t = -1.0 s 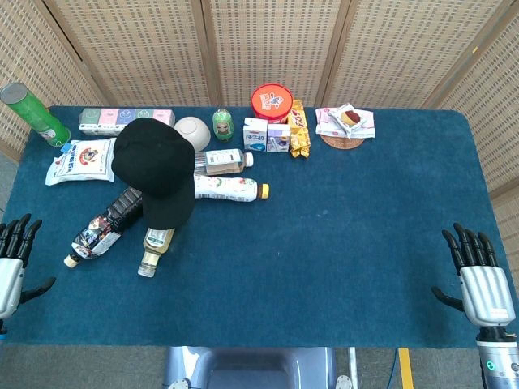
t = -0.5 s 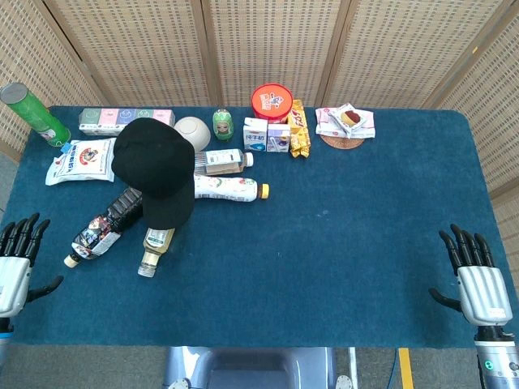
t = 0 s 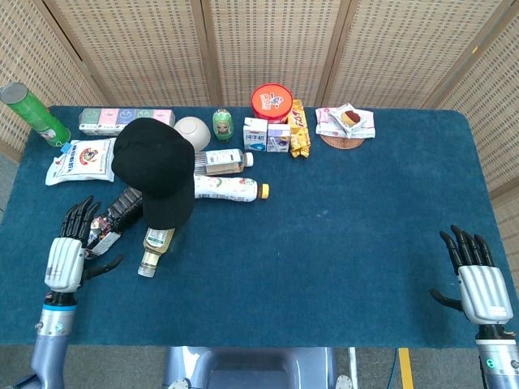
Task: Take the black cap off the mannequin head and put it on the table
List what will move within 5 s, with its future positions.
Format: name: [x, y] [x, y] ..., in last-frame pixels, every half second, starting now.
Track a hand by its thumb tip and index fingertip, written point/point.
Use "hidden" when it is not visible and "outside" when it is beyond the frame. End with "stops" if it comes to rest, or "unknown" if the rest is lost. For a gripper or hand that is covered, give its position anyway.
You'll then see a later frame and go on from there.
black cap: [157, 170] [157, 170] [157, 170] [157, 170] [157, 170] [156, 169] [154, 167] [151, 159] [137, 136] [113, 95] [147, 129]
left robot hand: [122, 256]/[100, 203] [150, 252]/[131, 199] [161, 249]/[143, 206] [167, 241]/[149, 212] [174, 233]/[154, 209] [168, 224]/[153, 208] [155, 222]/[144, 211] [135, 204]/[127, 197] [106, 171]/[102, 165] [84, 146]/[80, 139] [101, 180]/[97, 171]
right robot hand: [430, 290]/[441, 233] [429, 292]/[440, 233] [428, 292]/[437, 235] [427, 293]/[436, 235] [426, 293]/[434, 234] [425, 293]/[432, 235] [424, 294]/[431, 236] [422, 294]/[430, 236] [421, 295]/[429, 237] stops

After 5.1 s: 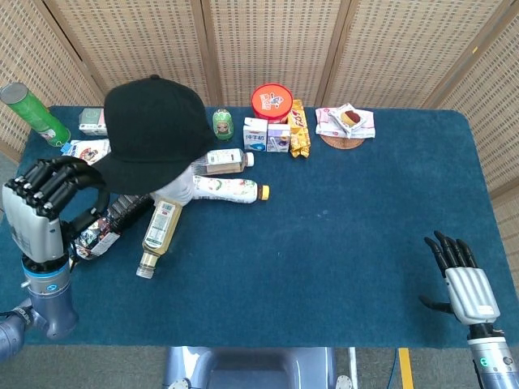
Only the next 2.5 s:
black cap: [153, 136] [225, 187] [266, 208] [260, 210] [252, 220] [244, 238]
left robot hand: [105, 187]/[101, 177] [172, 228]/[180, 222] [227, 237]/[234, 228] [229, 235]/[234, 224] [218, 243]/[222, 226] [186, 246]/[197, 215]

